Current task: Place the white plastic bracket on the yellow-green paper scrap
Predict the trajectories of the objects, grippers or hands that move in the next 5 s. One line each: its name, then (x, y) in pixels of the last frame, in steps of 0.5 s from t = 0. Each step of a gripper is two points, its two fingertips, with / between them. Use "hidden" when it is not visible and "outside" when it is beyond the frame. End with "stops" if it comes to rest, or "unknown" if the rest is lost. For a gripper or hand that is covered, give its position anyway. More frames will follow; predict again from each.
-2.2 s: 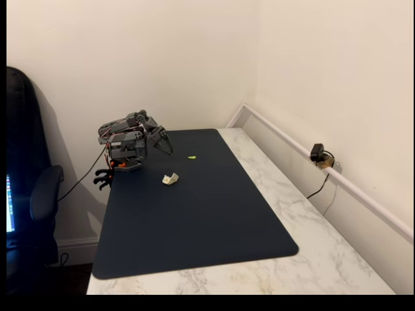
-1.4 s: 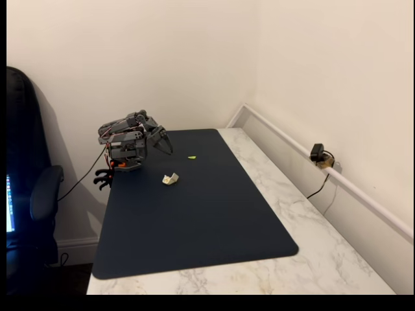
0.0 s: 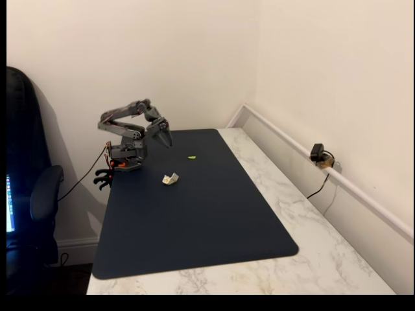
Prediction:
white plastic bracket: (171, 179) (171, 179) (171, 179) (171, 179) (171, 179) (169, 179) (166, 178) (174, 168) (188, 153) (197, 149) (196, 151)
grey robot gripper: (169, 148)/(171, 146) (172, 148)/(174, 147) (169, 156)/(171, 156) (163, 166)/(178, 164) (160, 175)/(183, 173) (160, 180)/(179, 179) (160, 180)/(174, 180) (169, 170)/(180, 169) (184, 156)/(194, 153) (193, 151)/(201, 147) (193, 148)/(199, 144)

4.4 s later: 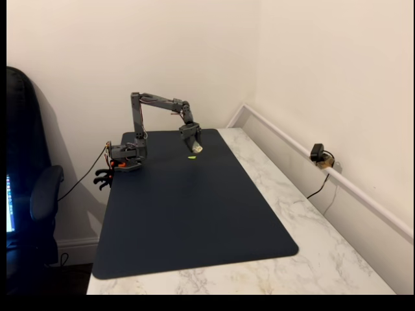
grey robot gripper: (193, 152)/(201, 147) (193, 148)/(200, 144) (194, 144)/(198, 142) (193, 142)/(196, 140) (186, 147)/(188, 145) (178, 152)/(180, 150) (175, 154)/(177, 152) (172, 155)/(173, 153) stops

